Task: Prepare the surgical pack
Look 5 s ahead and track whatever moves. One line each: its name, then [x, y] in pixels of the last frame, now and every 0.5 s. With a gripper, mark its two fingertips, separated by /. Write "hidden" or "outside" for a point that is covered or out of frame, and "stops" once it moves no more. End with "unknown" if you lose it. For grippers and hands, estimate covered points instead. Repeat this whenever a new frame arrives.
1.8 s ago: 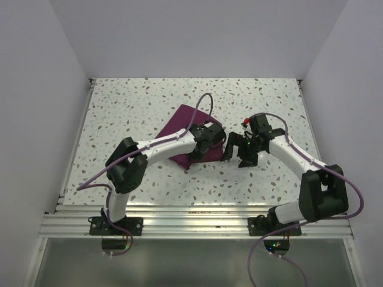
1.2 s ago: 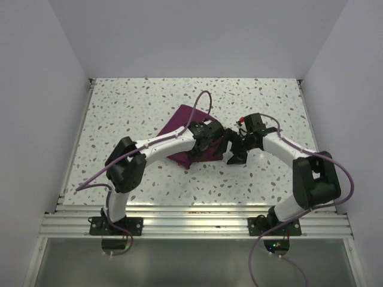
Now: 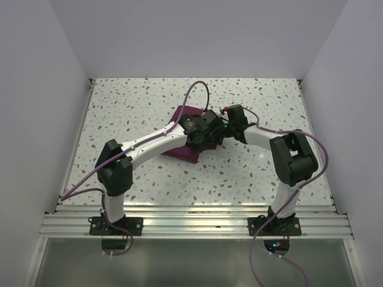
robot's left gripper: [193, 147]/[193, 147] [195, 147]/[195, 147] [192, 150]/[197, 152] [198, 130]/[210, 136] [194, 131]/[205, 136] [197, 131]/[197, 131] [198, 135]/[198, 135] [198, 138]/[204, 141] [197, 146]/[203, 149] [196, 151]/[202, 154] [195, 145]/[203, 149]
robot's right gripper: [197, 141]/[197, 141] [187, 135]/[188, 136] [212, 129]/[214, 131] [216, 129]/[218, 131] [213, 133]/[214, 134] [206, 129]/[206, 129] [204, 125]/[204, 125] [214, 126]/[214, 126] [200, 111]/[200, 111] [207, 132]/[207, 132] [209, 123]/[213, 128]

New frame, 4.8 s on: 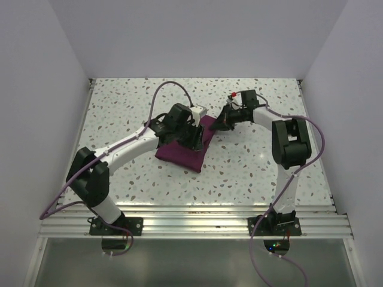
robot's left gripper: [195, 144]/[203, 148] [199, 153]/[207, 157] [196, 157]/[204, 161] [198, 162]/[198, 162] [196, 164]/[202, 167] [198, 167]/[202, 169] [198, 167]/[202, 169] [200, 169]/[200, 169] [195, 171]/[202, 176] [202, 163]/[202, 163] [202, 180]/[202, 180]
robot's right gripper: [209, 128]/[210, 129] [211, 121]/[218, 129] [211, 126]/[215, 129] [212, 126]/[213, 126] [214, 125]/[216, 127] [215, 125]/[216, 126] [217, 122]/[218, 124] [217, 121]/[217, 121] [216, 120]/[219, 123] [208, 119]/[209, 120] [206, 139]/[206, 139]

